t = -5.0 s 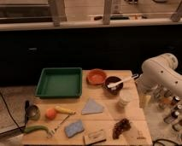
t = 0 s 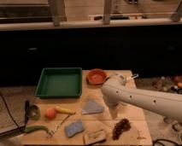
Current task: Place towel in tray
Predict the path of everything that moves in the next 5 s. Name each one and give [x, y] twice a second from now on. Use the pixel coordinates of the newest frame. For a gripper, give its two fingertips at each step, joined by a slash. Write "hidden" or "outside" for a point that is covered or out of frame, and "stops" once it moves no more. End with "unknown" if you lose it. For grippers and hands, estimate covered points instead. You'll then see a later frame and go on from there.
white paper cup: [125, 99] [124, 99] [124, 99] [124, 100] [124, 100] [123, 101] [123, 101] [123, 102] stops
robot's right gripper: [114, 119]/[105, 100] [112, 120]/[102, 102] [109, 119]/[99, 102] [107, 119]/[98, 103] [107, 120]/[98, 103] [107, 119]/[98, 103] [108, 119]/[99, 103] [109, 119]/[100, 102] [109, 117]/[101, 103] [107, 114]/[103, 106] [107, 107]/[105, 105]

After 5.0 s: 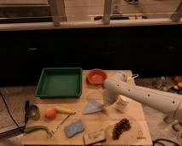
robot's right gripper: [107, 107]/[105, 105] [108, 110]/[103, 101] [110, 114]/[101, 97] [108, 114]/[100, 100] [108, 117]/[99, 100] [108, 117]/[99, 101] [108, 118]/[100, 101] [107, 115]/[101, 103] [107, 112]/[102, 103] [104, 109]/[102, 104] [106, 105]/[104, 102]

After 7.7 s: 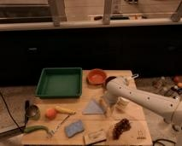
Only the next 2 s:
robot's right gripper: [108, 117]/[101, 100] [108, 117]/[102, 100] [107, 117]/[100, 100] [105, 117]/[97, 101] [101, 113]/[97, 106]

